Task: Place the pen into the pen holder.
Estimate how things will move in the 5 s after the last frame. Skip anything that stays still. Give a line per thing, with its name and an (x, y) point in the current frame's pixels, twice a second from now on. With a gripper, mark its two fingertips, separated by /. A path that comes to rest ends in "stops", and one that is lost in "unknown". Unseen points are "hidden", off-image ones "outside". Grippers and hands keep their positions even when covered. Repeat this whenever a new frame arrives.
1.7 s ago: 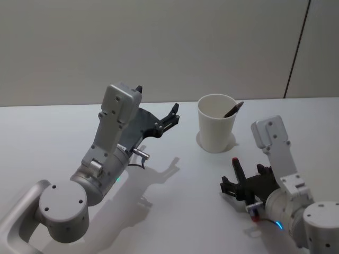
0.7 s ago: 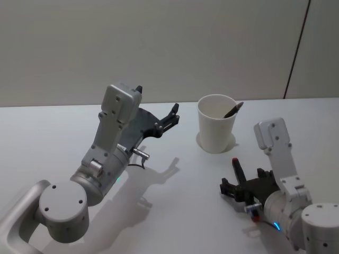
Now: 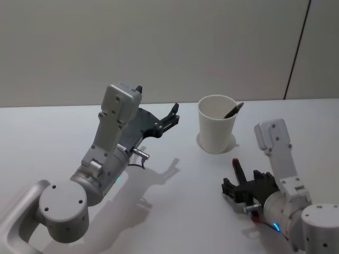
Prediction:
black marker with red ends: (245, 189) (245, 189) (245, 189) (245, 189) (246, 189) (247, 189) (249, 189) (248, 186) (246, 167) (246, 144) (260, 107)
robot's right gripper: (226, 181)/(254, 173) (228, 180)/(253, 173) (232, 179)/(253, 174) (234, 178)/(252, 174) (236, 178)/(251, 175) (237, 178)/(249, 175) (240, 177)/(246, 175) (239, 175)/(245, 173) (234, 159)/(240, 157) (235, 131)/(241, 129) (250, 93)/(257, 91)

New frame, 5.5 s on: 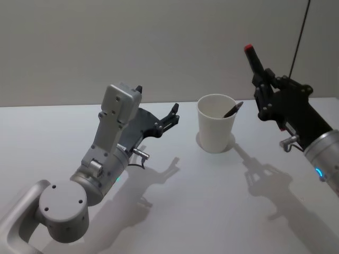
black marker with red ends: (265, 88) (253, 82) (240, 81) (229, 80) (220, 79) (213, 78) (211, 91) (214, 110) hidden (221, 116) (221, 116)
robot's right gripper: (256, 75)/(264, 72) (243, 69)/(250, 65) (229, 68)/(235, 64) (217, 67)/(223, 64) (209, 66)/(216, 63) (201, 67)/(208, 64) (196, 66)/(202, 63) (187, 68)/(205, 59) (180, 72)/(212, 55) (190, 66)/(225, 50) (202, 69)/(238, 54)

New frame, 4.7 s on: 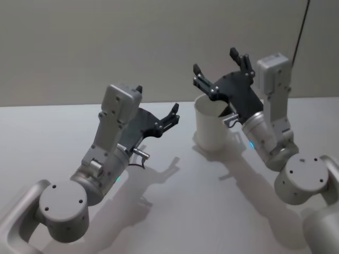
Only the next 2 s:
robot's right gripper: (195, 65)/(231, 49) (214, 75)/(249, 61) (242, 95)/(277, 83) (259, 114)/(295, 102) (261, 117)/(297, 106)

